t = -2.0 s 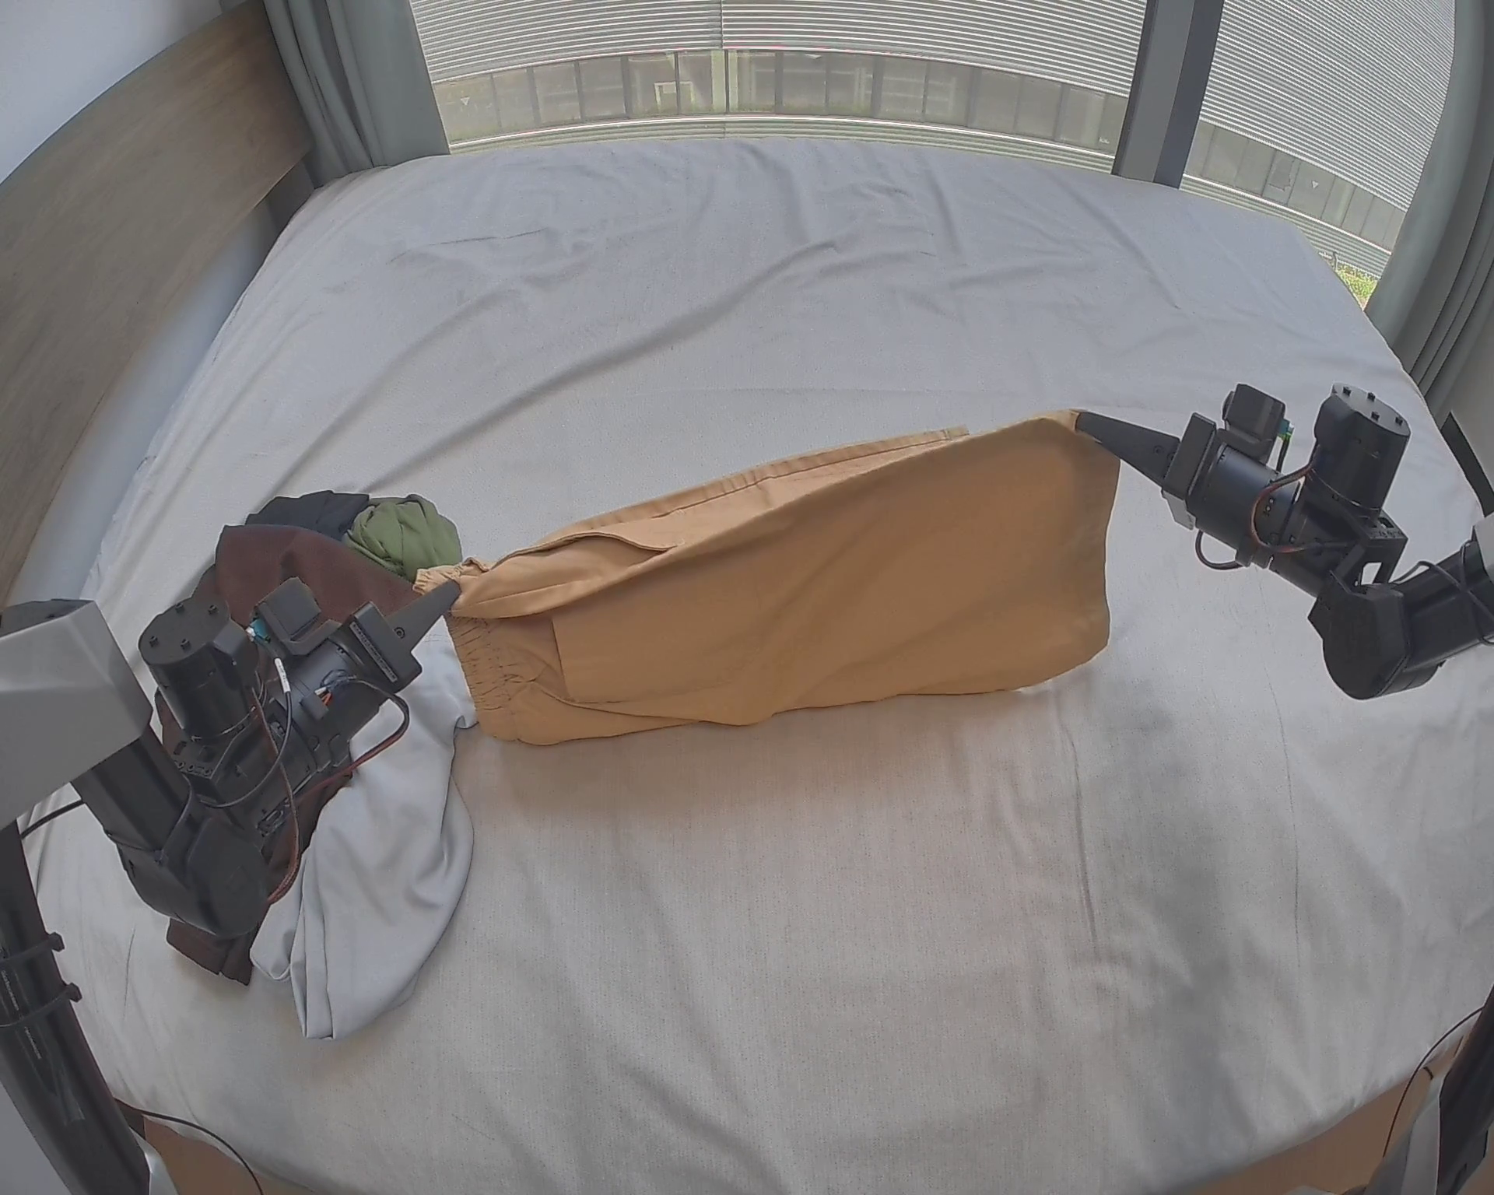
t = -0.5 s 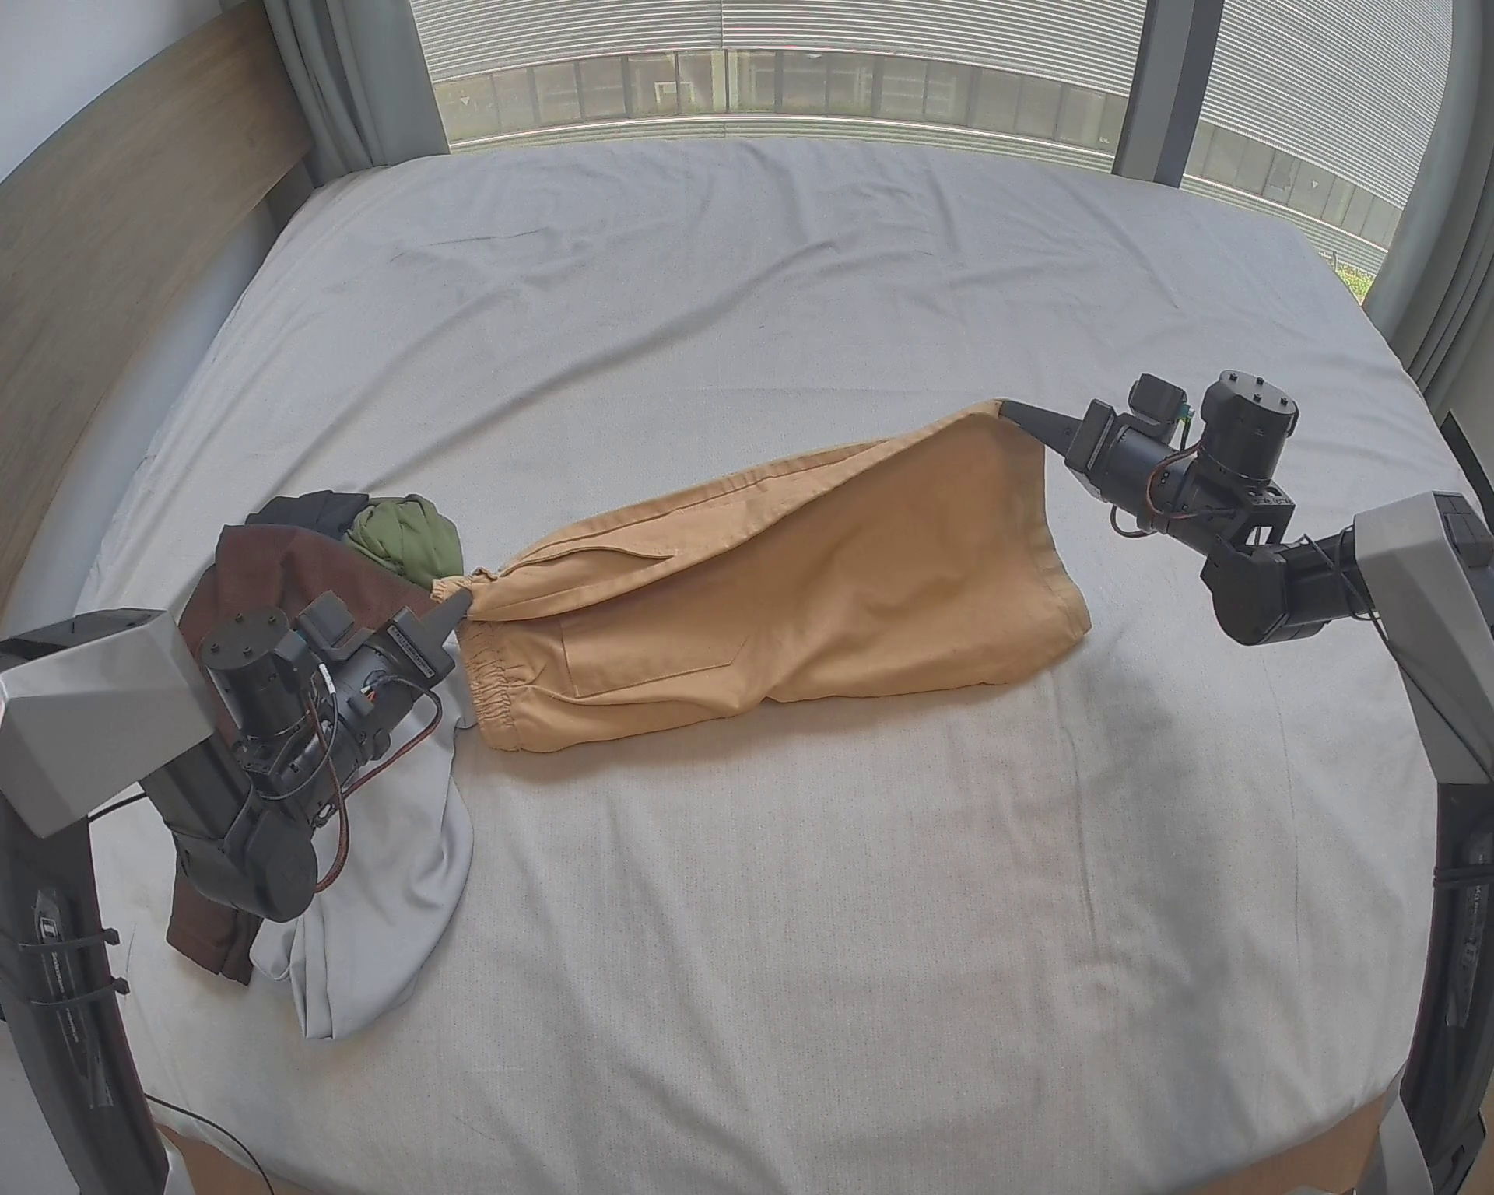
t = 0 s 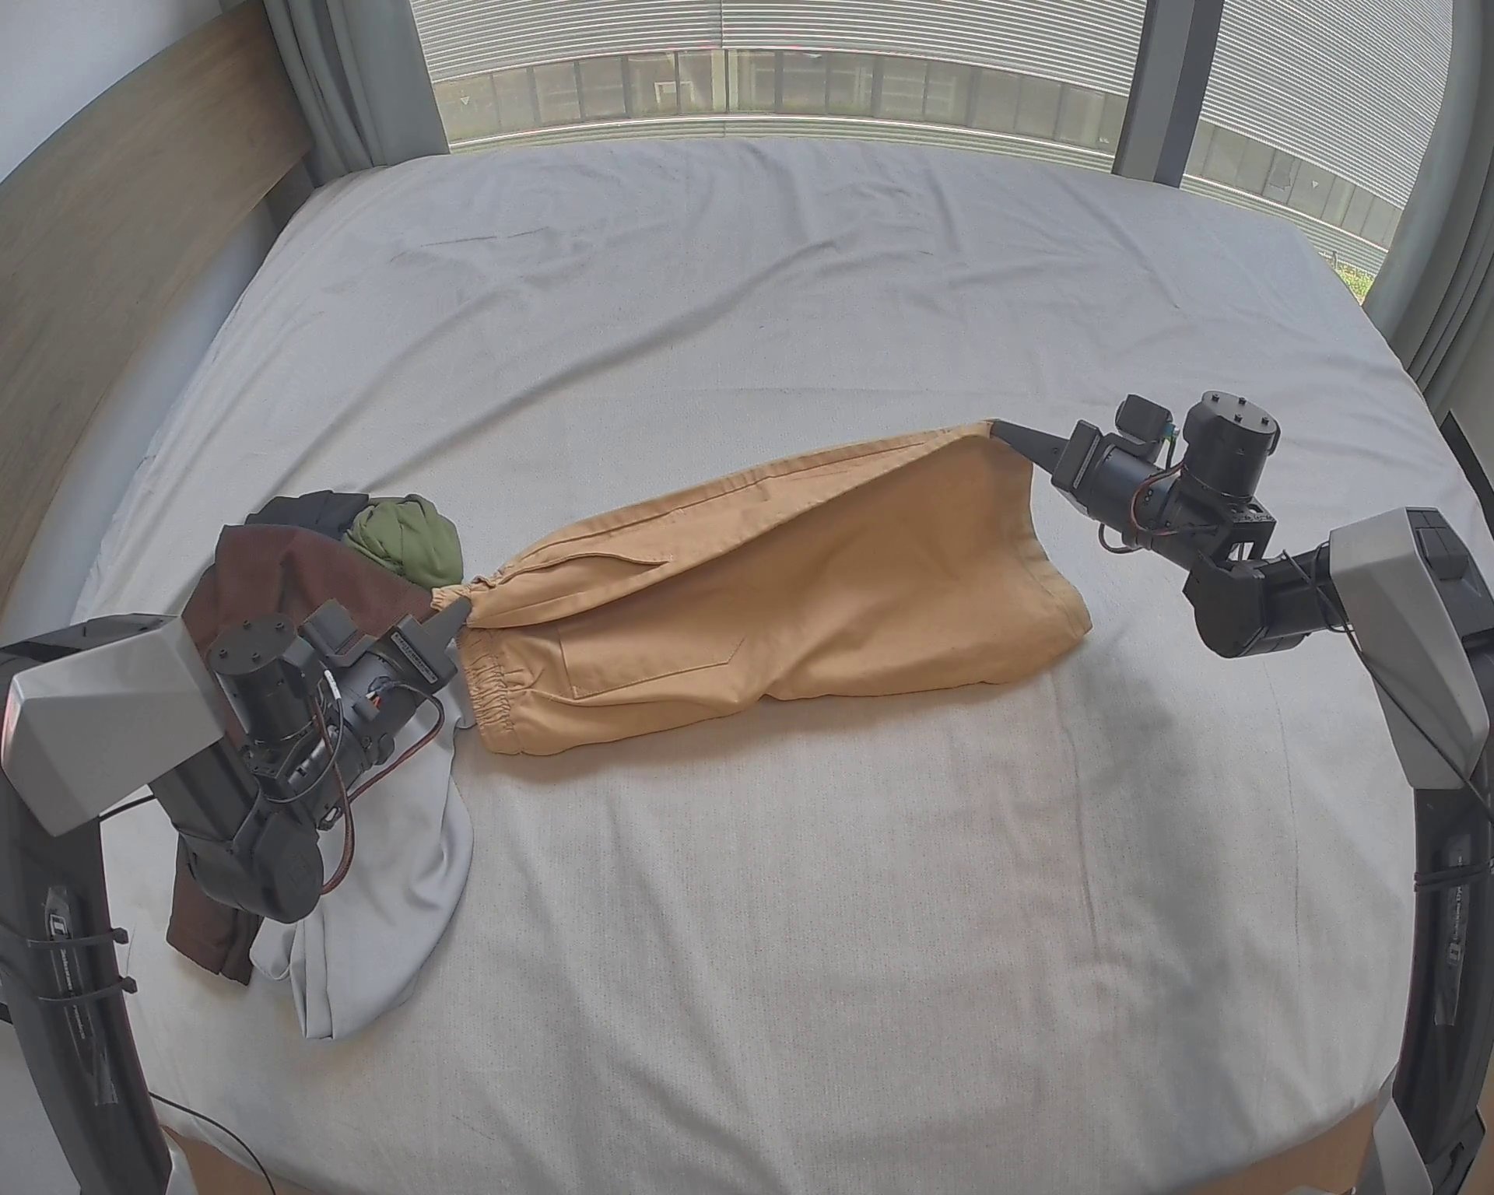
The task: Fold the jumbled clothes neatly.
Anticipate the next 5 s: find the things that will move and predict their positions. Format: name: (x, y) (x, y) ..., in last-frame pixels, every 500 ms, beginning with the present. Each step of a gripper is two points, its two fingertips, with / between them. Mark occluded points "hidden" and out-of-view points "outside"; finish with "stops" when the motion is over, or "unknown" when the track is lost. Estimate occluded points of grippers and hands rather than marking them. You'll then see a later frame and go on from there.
tan shorts: (777, 595) (768, 593) (768, 593) (768, 593) (768, 593) (768, 593) (768, 593) (768, 593) (771, 598) (775, 605) (799, 645)
robot's left gripper: (458, 606)/(461, 603) (423, 600)/(478, 552) (432, 587)/(483, 535) (448, 609)/(511, 579) (460, 634)/(529, 612) (461, 639)/(530, 618) (462, 639)/(530, 617) (460, 639)/(528, 617) (454, 639)/(522, 616) stops
robot's right gripper: (999, 423)/(1001, 425) (977, 401)/(1018, 438) (978, 482)/(1019, 516) (988, 586)/(1033, 593) (989, 671)/(1035, 674) (983, 691)/(1031, 697) (960, 680)/(1009, 688) (898, 649)/(951, 663) (866, 621)/(924, 638) (883, 629)/(887, 631) (906, 691)/(911, 691)

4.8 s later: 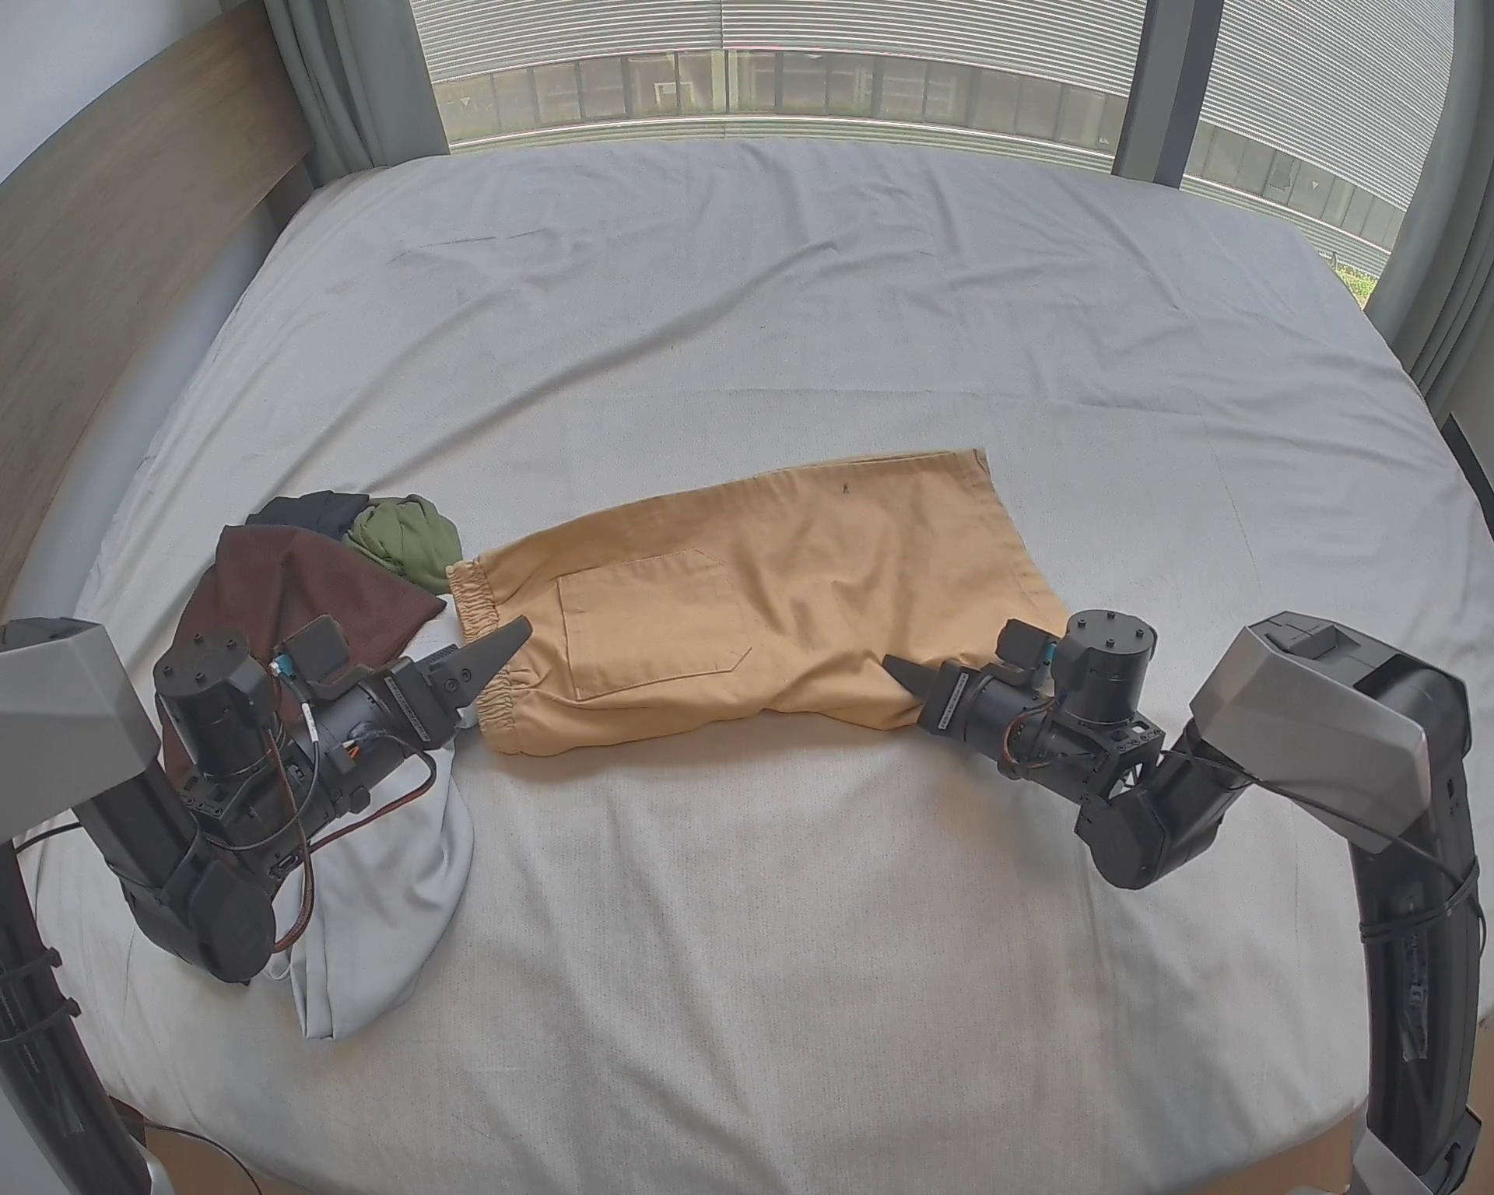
tan shorts: (777, 609) (832, 699) (899, 770) (899, 774) (899, 775) (899, 775) (899, 775) (899, 775) (899, 775) (880, 774) (857, 773)
robot's left gripper: (455, 649)/(523, 626) (450, 651)/(516, 627) (449, 653)/(516, 629) (453, 657)/(520, 633) (460, 681)/(527, 659) (495, 795)/(563, 781) (557, 864)/(629, 853) (606, 882)/(676, 858) (623, 835)/(683, 788) (627, 814)/(685, 766) (635, 780)/(641, 775)
robot's right gripper: (889, 657)/(893, 658) (954, 756)/(959, 756) (1043, 835)/(1048, 834) (968, 941)/(1043, 915) (874, 1032)/(940, 982) (845, 832)/(901, 792) (926, 774)/(978, 750) (939, 764)/(990, 743) (930, 784)/(984, 756) (927, 792)/(983, 764) (926, 795)/(982, 767)

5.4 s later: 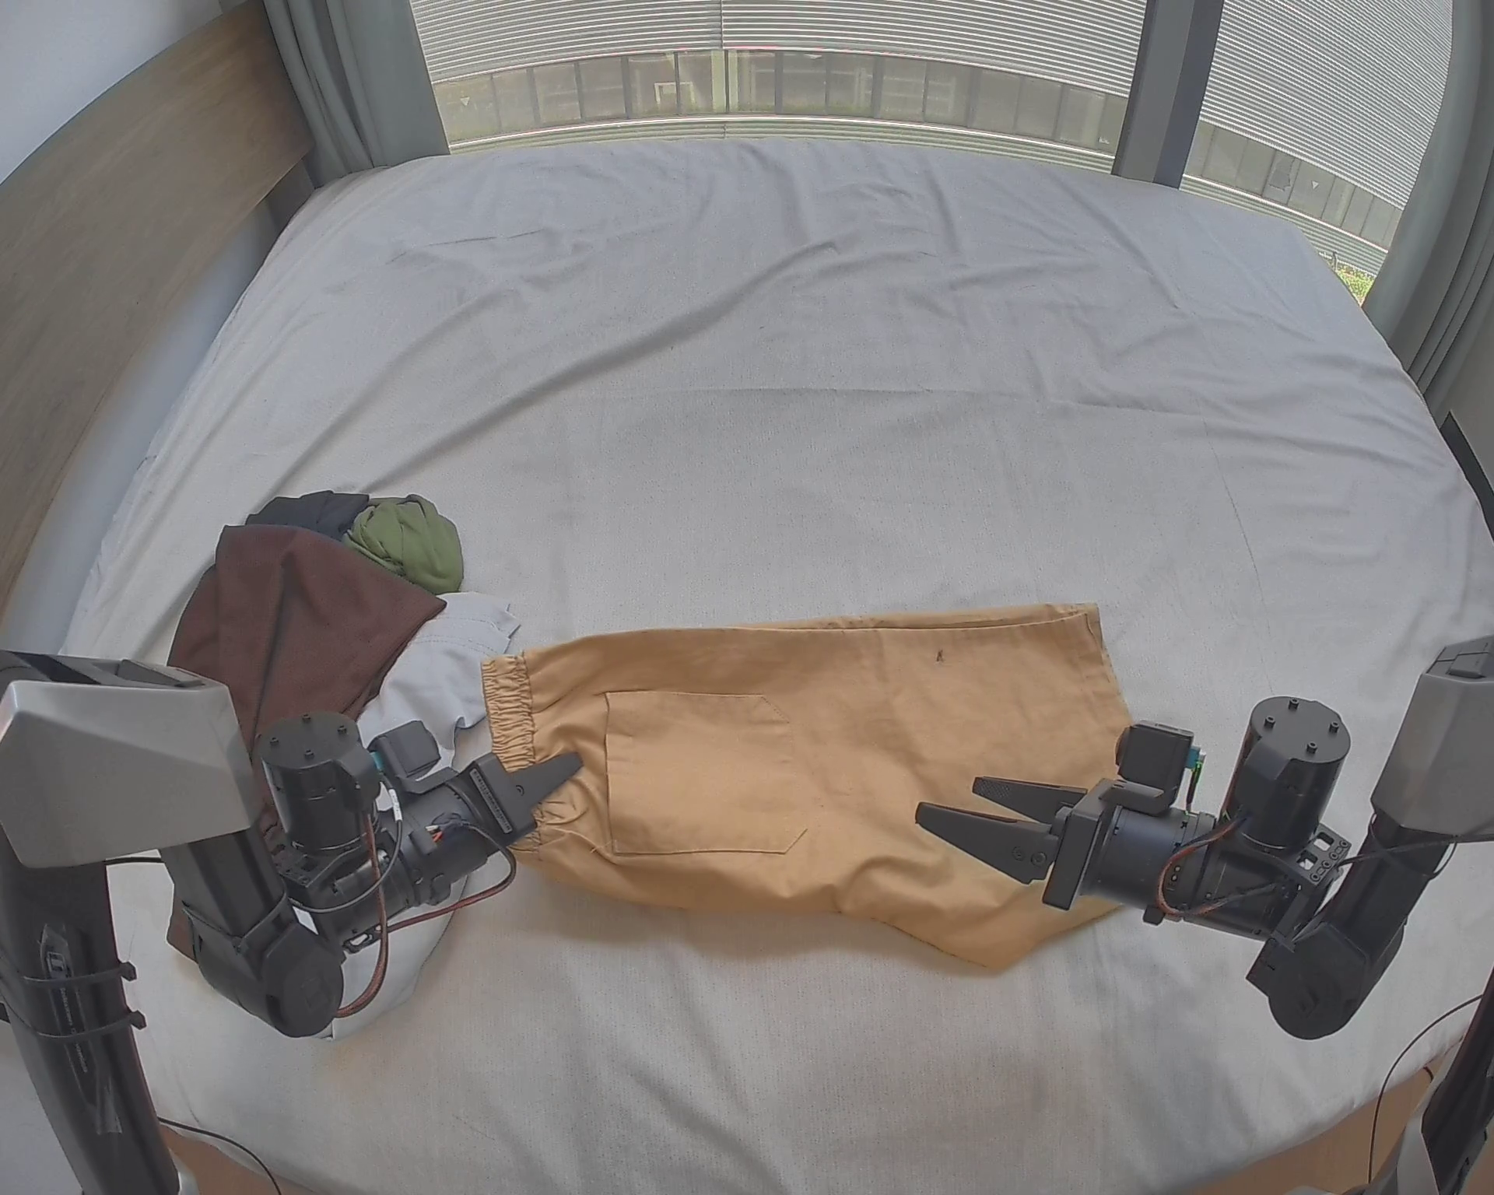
tan shorts: (838, 773) (789, 775) (747, 775) (767, 775) (796, 774) (832, 773) (871, 773) (893, 782) (898, 784) stops
robot's left gripper: (570, 763)/(577, 758) (495, 745)/(500, 740) (467, 736)/(472, 732) (500, 734)/(506, 730) (601, 705)/(607, 701) (685, 708)/(692, 705) (779, 700)/(787, 697) (839, 746)/(848, 744) (862, 750)/(871, 747) (861, 761)/(935, 736) (815, 764)/(891, 736)
robot's right gripper: (923, 804)/(980, 777) (922, 807)/(979, 780) (920, 810)/(977, 782) (919, 810)/(976, 782) (930, 791)/(986, 763) (973, 733)/(1025, 714) (1013, 684)/(1062, 674) (1033, 653)/(1082, 648) stops

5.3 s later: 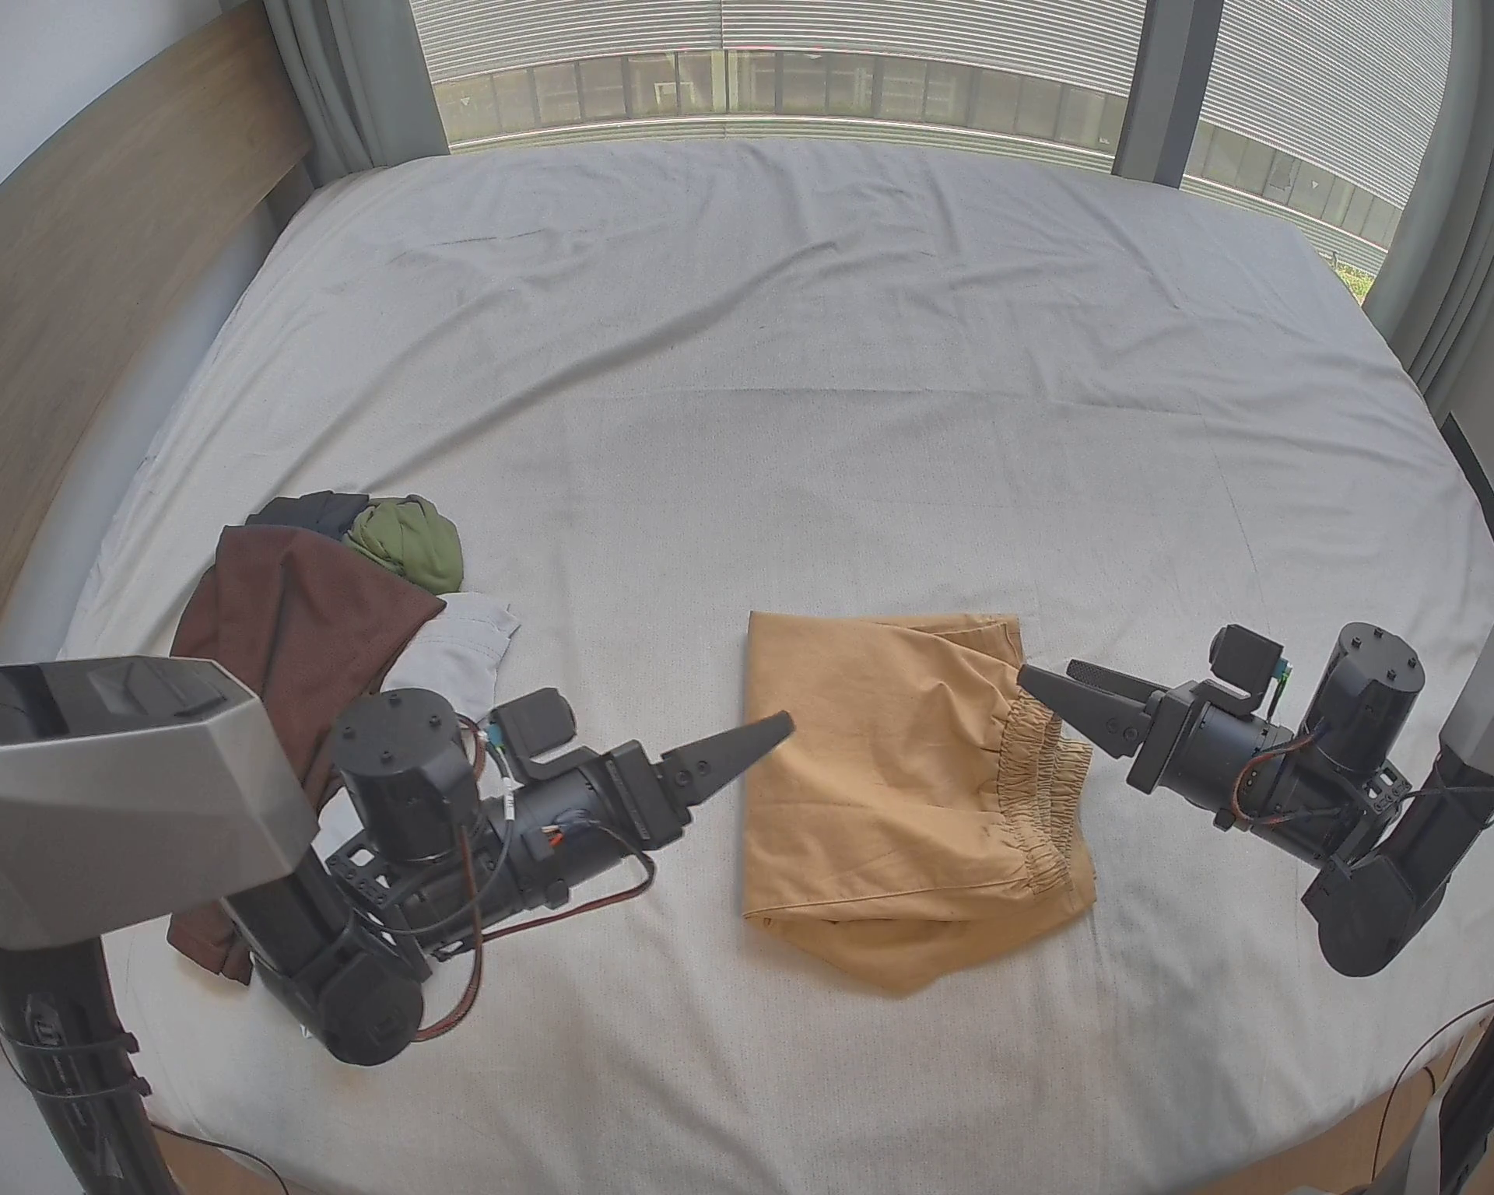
tan shorts: (906, 796) (906, 796) (906, 796) (906, 796) (906, 796) (904, 795) (903, 794) (901, 794) (899, 791) (889, 782) (860, 747)
robot's left gripper: (715, 751)/(788, 724) (574, 701)/(654, 701) (534, 752)/(620, 780) (536, 764)/(622, 792) (541, 771)/(627, 800) (551, 786)/(638, 820) (546, 790)/(633, 824) (545, 791)/(632, 824) (541, 788)/(629, 821) (519, 769)/(606, 801) (509, 766)/(595, 797)
robot's right gripper: (1027, 666)/(1076, 659) (1008, 731)/(1061, 715) (1047, 787)/(1107, 761) (1041, 835)/(1103, 812) (1029, 866)/(1093, 845) (1009, 882)/(1072, 861) (971, 883)/(1035, 860) (961, 858)/(1023, 840) (978, 850)/(991, 848) (957, 821)/(970, 819) (927, 739)/(936, 737)

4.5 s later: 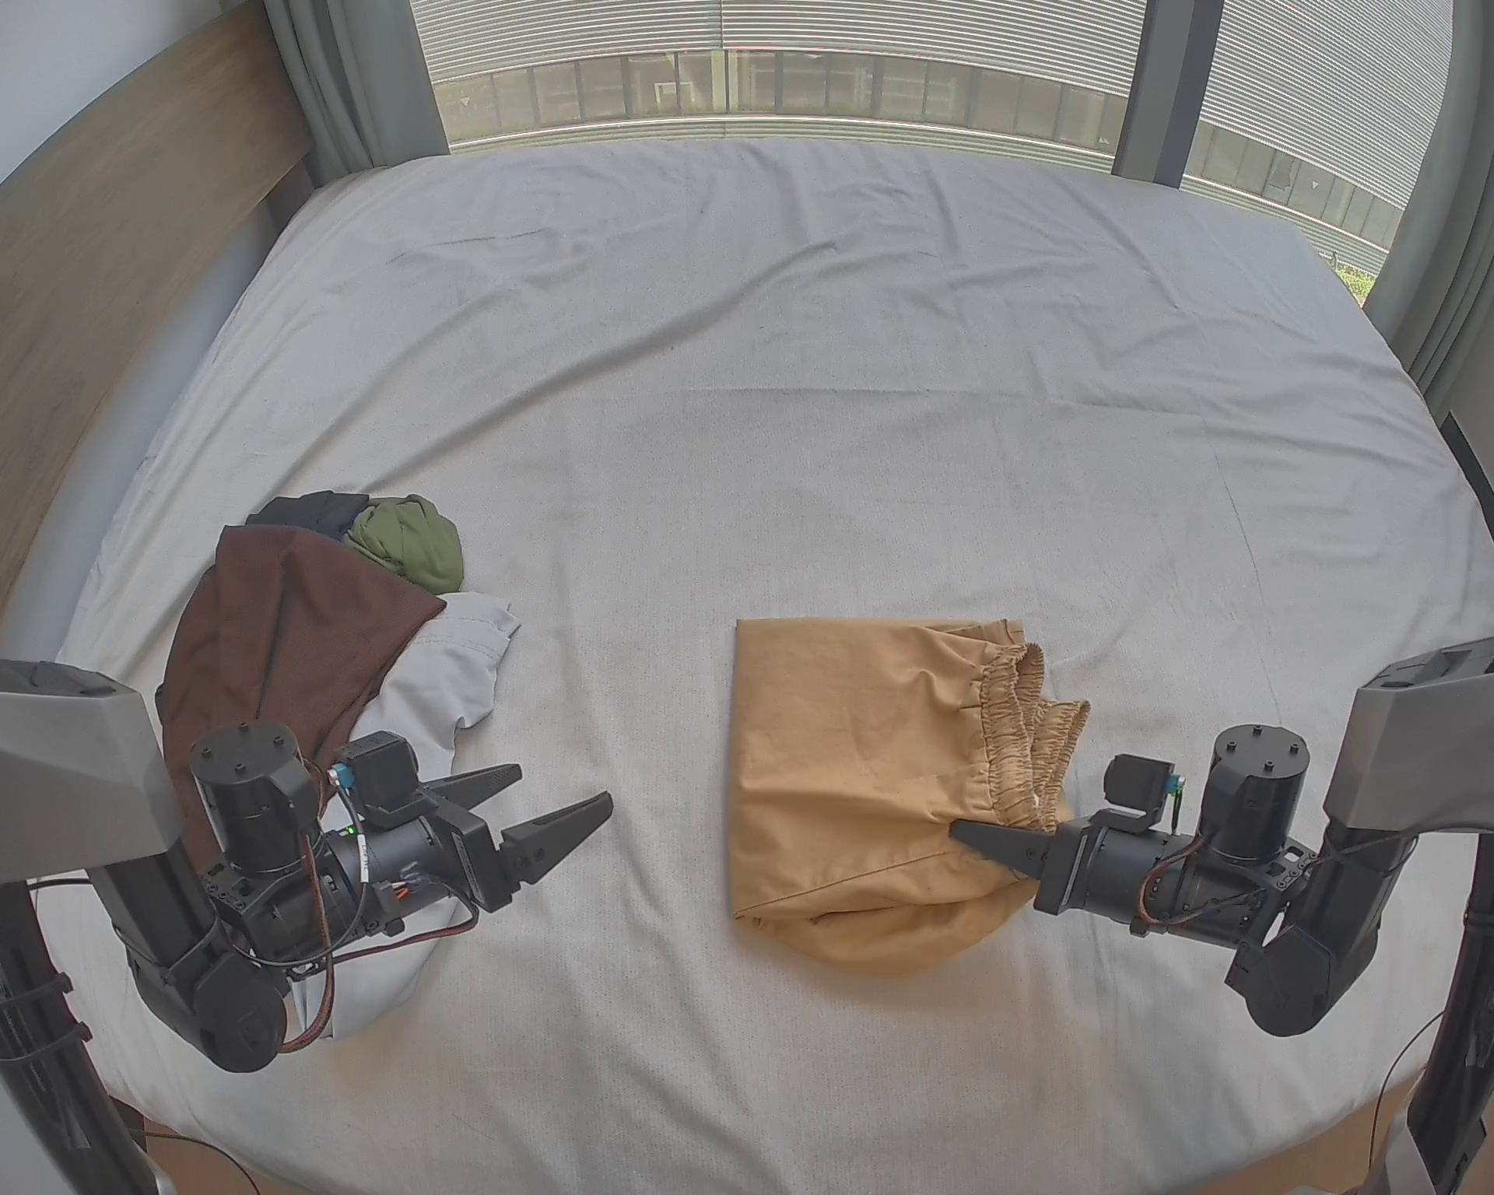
tan shorts: (889, 782) (860, 747) (841, 652) (824, 541) (827, 535) (829, 529) (838, 537) (853, 566) (859, 579) stops
robot's right gripper: (957, 821)/(970, 819) (927, 739)/(936, 737) (915, 586)/(920, 590) (898, 475)/(903, 482) (891, 430)/(897, 438) (909, 380)/(915, 389) (884, 551)/(892, 555) (918, 600)/(927, 603) (892, 637)/(935, 648) (818, 787)/(872, 772) (769, 667)/(812, 666)

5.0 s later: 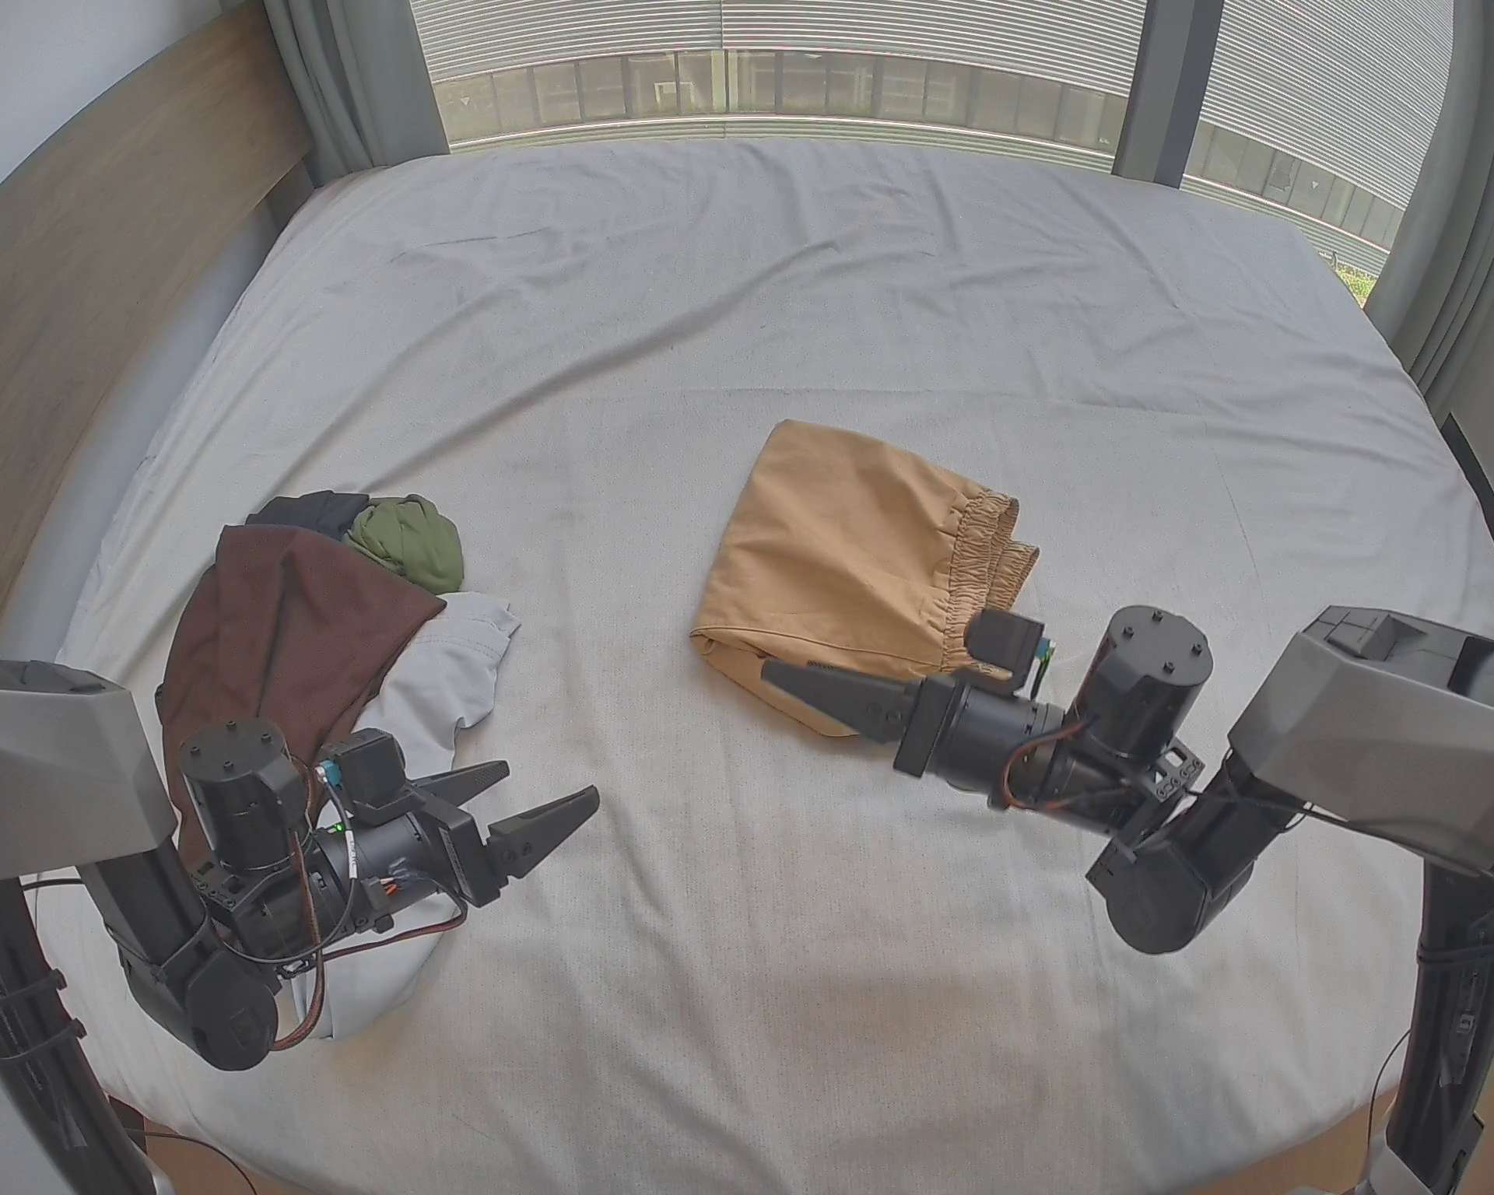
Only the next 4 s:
robot's left gripper: (506, 765)/(592, 795) (500, 765)/(585, 793) (499, 767)/(585, 795) (498, 766)/(583, 793) (445, 694)/(522, 711) (294, 686)/(341, 735) (198, 857)/(225, 959) (134, 974)/(198, 1086) (71, 988)/(178, 1055)
robot's right gripper: (769, 667)/(812, 666) (891, 501)/(924, 523) (908, 586)/(949, 599) (908, 599)/(949, 612) (973, 579)/(1021, 571) (1249, 600)/(1269, 553) (1430, 789)/(1436, 695) (1390, 999)/(1454, 922) (1417, 986)/(1492, 937)

